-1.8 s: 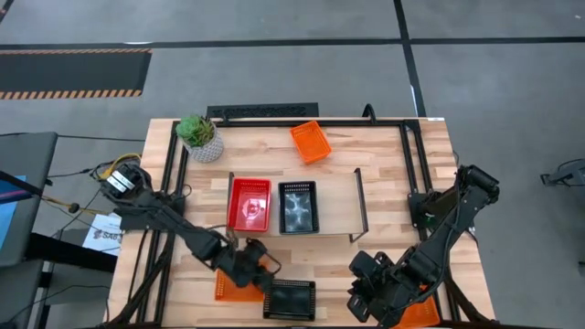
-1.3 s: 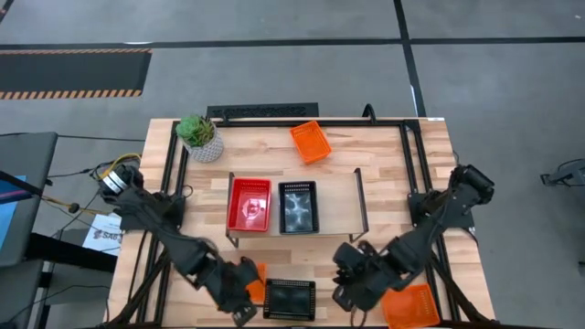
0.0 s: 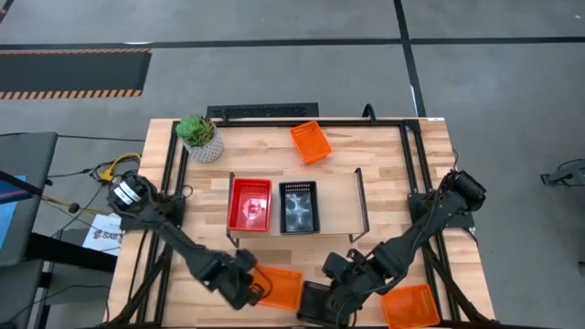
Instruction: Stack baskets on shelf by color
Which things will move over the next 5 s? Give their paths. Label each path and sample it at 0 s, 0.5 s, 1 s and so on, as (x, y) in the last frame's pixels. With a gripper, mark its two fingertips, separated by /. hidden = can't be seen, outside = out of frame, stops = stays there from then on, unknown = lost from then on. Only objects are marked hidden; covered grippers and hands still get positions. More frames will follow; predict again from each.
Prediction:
black plastic basket: (324, 304) (330, 306) (334, 307) (334, 307) (336, 305) (345, 302) (344, 277) (309, 190) (301, 196) (300, 202) (299, 207)
orange plastic basket: (275, 287) (284, 287) (289, 287) stops
robot's left gripper: (253, 282)/(253, 282) (258, 284)/(258, 284) (243, 284)/(243, 284) (238, 281)/(238, 281) (237, 278)/(237, 278) (237, 278)/(237, 278) (235, 277)/(235, 277) (234, 259)/(234, 259) (222, 234)/(222, 234) (211, 205)/(211, 205) (210, 204)/(210, 204)
robot's right gripper: (328, 294)/(332, 286) (351, 292)/(356, 279) (347, 297)/(351, 281) (341, 294)/(342, 277) (339, 293)/(340, 278) (344, 287)/(344, 286) (341, 270)/(341, 270) (318, 190)/(318, 190) (312, 191)/(312, 191) (310, 202)/(311, 202) (311, 203)/(313, 203)

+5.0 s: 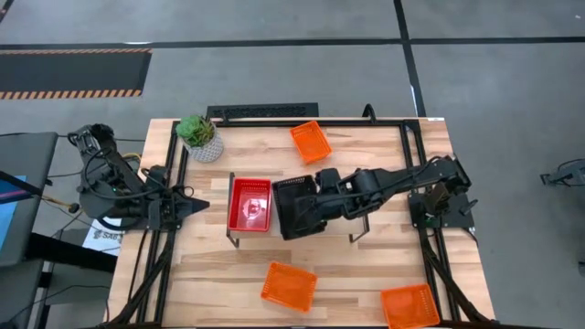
robot's left gripper: (210, 204)/(210, 204) (210, 204)/(210, 204) (210, 204)/(210, 204) (210, 204)/(210, 204) (210, 205)/(210, 205) (214, 204)/(214, 204) (215, 206)/(215, 206) (215, 207)/(215, 207) (215, 201)/(215, 202) (217, 206)/(218, 209) (216, 215)/(217, 219)
robot's right gripper: (311, 203)/(313, 203) (310, 204)/(314, 204) (307, 205)/(311, 204) (304, 200)/(313, 196) (295, 234)/(299, 226) (297, 252)/(297, 252) (292, 242)/(292, 242) (289, 232)/(289, 231) (327, 266)/(332, 257) (316, 292)/(325, 277) (300, 276)/(307, 261)

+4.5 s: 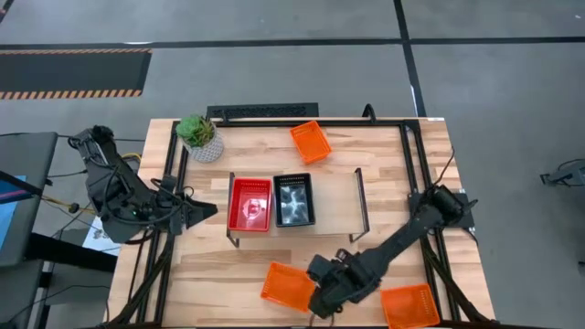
orange plastic basket: (289, 287) (289, 287) (297, 274) (310, 252) (324, 229) (335, 203) (337, 186) (332, 196) stops
robot's right gripper: (316, 292)/(325, 277) (300, 276)/(307, 261) (299, 275)/(306, 262) (310, 282)/(311, 281) (336, 241)/(337, 241) (361, 199)/(361, 199) (352, 197)/(352, 197) (347, 207)/(348, 207) (347, 207)/(356, 207) (369, 224)/(380, 218) (401, 280)/(408, 267)

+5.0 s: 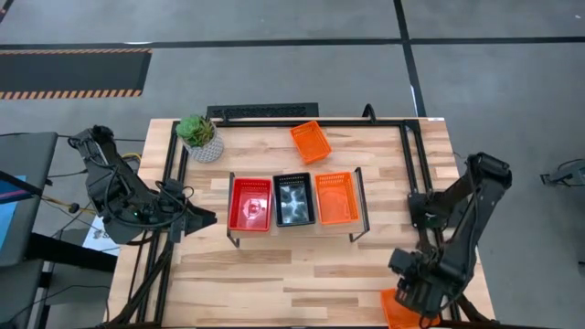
orange plastic basket: (410, 307) (410, 307) (410, 307) (410, 307) (390, 297) (360, 242) (342, 189) (339, 191) (337, 192) (333, 195) (332, 197)
robot's right gripper: (402, 282)/(408, 268) (400, 287)/(402, 273) (403, 290)/(403, 275) (411, 293)/(410, 278) (409, 289)/(409, 289) (360, 232)/(360, 232) (353, 194)/(354, 194) (354, 197)/(355, 197) (352, 200)/(356, 199) (347, 202)/(352, 201) (344, 202)/(353, 200)

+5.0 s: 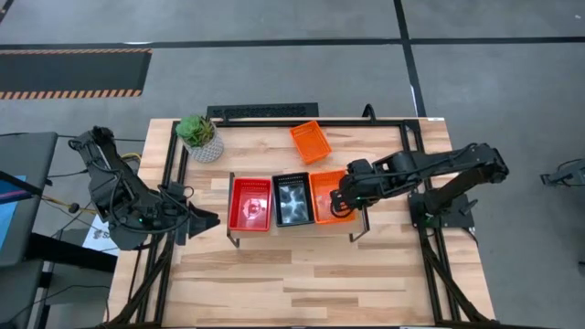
orange plastic basket: (311, 142) (311, 142) (311, 142) (311, 142) (311, 142) (311, 143) (315, 126) (337, 111) (342, 139) (337, 172) (331, 189)
robot's left gripper: (218, 216)/(220, 221) (215, 215)/(216, 220) (199, 177)/(198, 180) (177, 131)/(176, 130) (174, 128)/(173, 125) (178, 133)/(178, 133) (180, 136)/(180, 136) (179, 135)/(179, 135) (183, 145)/(183, 145) (184, 151)/(184, 151) (185, 152)/(185, 152)
robot's right gripper: (344, 202)/(353, 200) (347, 173)/(357, 171) (339, 138)/(350, 135) (326, 130)/(335, 126) (322, 137)/(330, 132) (319, 145)/(325, 141) (324, 135)/(324, 134) (352, 109)/(353, 109) (363, 139)/(363, 139) (349, 180)/(350, 180) (347, 193)/(348, 192)

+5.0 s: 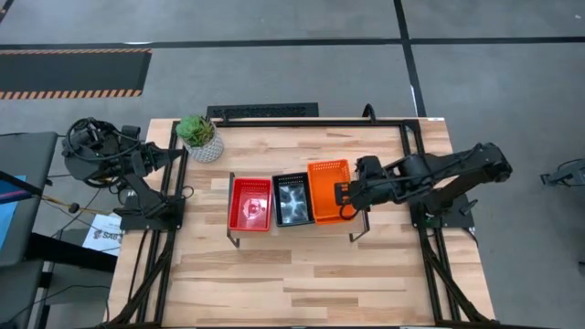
robot's left gripper: (185, 152)/(185, 152) (185, 152)/(185, 152) (185, 152)/(185, 152) (185, 152)/(185, 152) (185, 151)/(185, 151) (184, 151)/(184, 151) (182, 144)/(182, 144) (181, 141)/(181, 141) (178, 136)/(178, 136) (192, 157)/(192, 157) (198, 166)/(198, 166)
robot's right gripper: (347, 193)/(348, 192) (347, 196)/(350, 196) (346, 197)/(351, 197) (343, 191)/(353, 190) (336, 186)/(342, 184) (343, 187)/(348, 186) (337, 162)/(341, 159) (353, 141)/(356, 135) (367, 149)/(367, 145) (377, 155)/(377, 152) (372, 164)/(372, 160)

